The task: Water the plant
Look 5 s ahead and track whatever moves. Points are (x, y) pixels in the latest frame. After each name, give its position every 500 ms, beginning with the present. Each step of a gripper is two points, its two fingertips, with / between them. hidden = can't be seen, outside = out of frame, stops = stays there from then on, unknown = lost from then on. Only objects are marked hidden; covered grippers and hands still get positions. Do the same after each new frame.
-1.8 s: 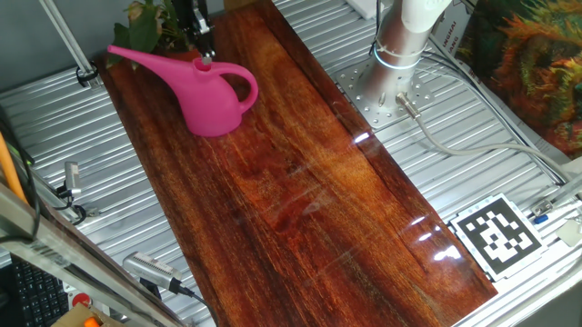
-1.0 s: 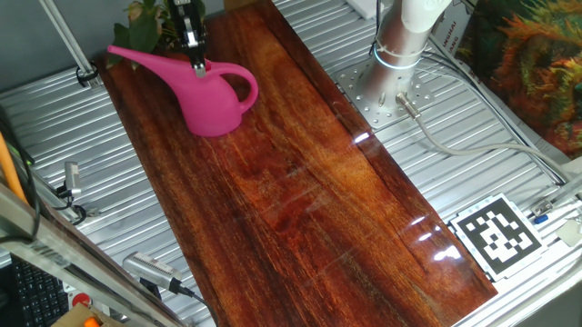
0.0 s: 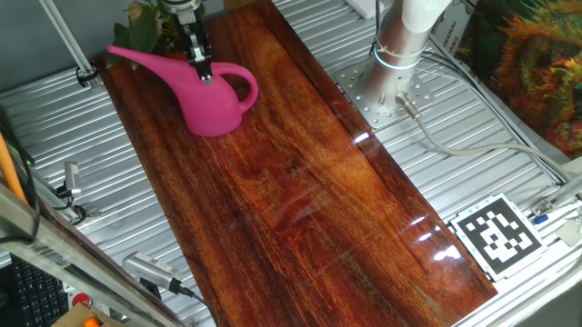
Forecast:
black two-finger gripper: (208, 84)/(203, 71) (211, 79)/(201, 69) (214, 79)/(196, 72) (212, 77)/(190, 77) (206, 78)/(184, 84) (202, 78)/(181, 87) (208, 80)/(189, 90) (215, 79)/(195, 93) (220, 76)/(200, 93) (218, 69)/(200, 87) (211, 61)/(194, 80)

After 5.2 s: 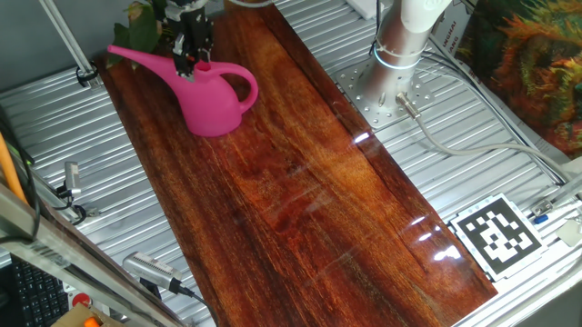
black two-finger gripper: (208, 62)/(192, 81) (206, 67)/(189, 85) (204, 71)/(191, 87) (202, 75)/(193, 84) (200, 75)/(194, 82) (200, 74)/(193, 79) (199, 76)/(192, 81) (196, 77)/(189, 80) (195, 77)/(186, 80) (195, 73)/(186, 75) (195, 80)/(185, 82)

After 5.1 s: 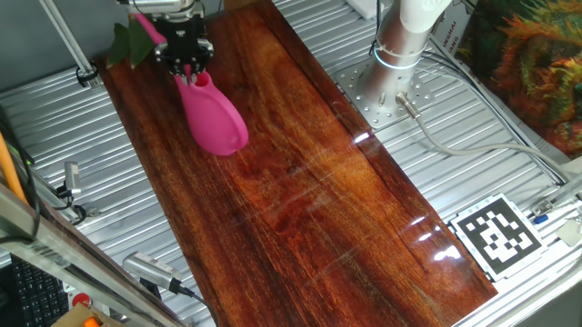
black two-finger gripper: (195, 82)/(185, 84) (195, 80)/(186, 83) (195, 81)/(186, 83) (195, 83)/(186, 86) (198, 81)/(182, 84) (201, 76)/(176, 80) (204, 75)/(173, 79) (210, 80)/(176, 87) (230, 97)/(197, 103) (246, 110)/(215, 115) (246, 111)/(218, 121)

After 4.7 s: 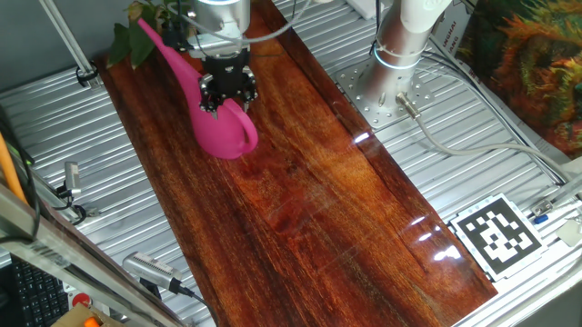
black two-finger gripper: (246, 112)/(216, 119) (246, 110)/(219, 122) (246, 111)/(220, 122) (248, 114)/(221, 125) (249, 116)/(222, 128) (246, 118)/(224, 127) (244, 120)/(227, 126) stops

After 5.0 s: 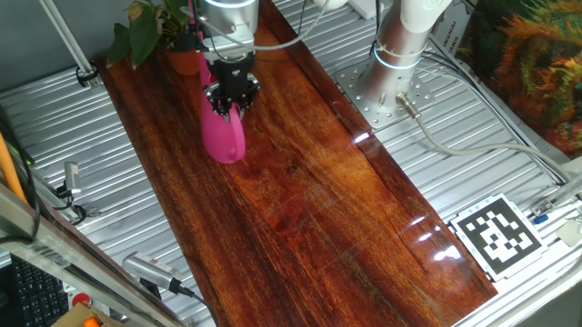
pink watering can: (220, 114) (221, 114) (221, 114) (222, 116) (224, 121) stops

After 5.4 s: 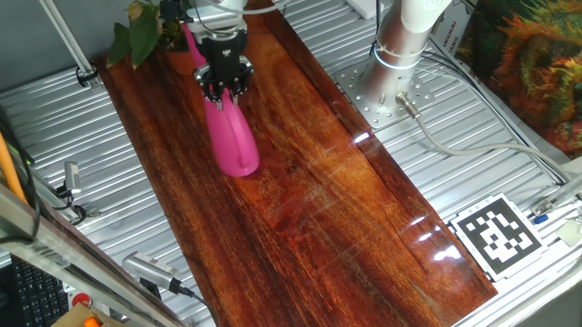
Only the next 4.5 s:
black two-finger gripper: (236, 104)/(220, 110) (236, 109)/(220, 114) (235, 105)/(220, 111) (235, 103)/(219, 108) (233, 104)/(218, 109) (227, 95)/(213, 102) stops

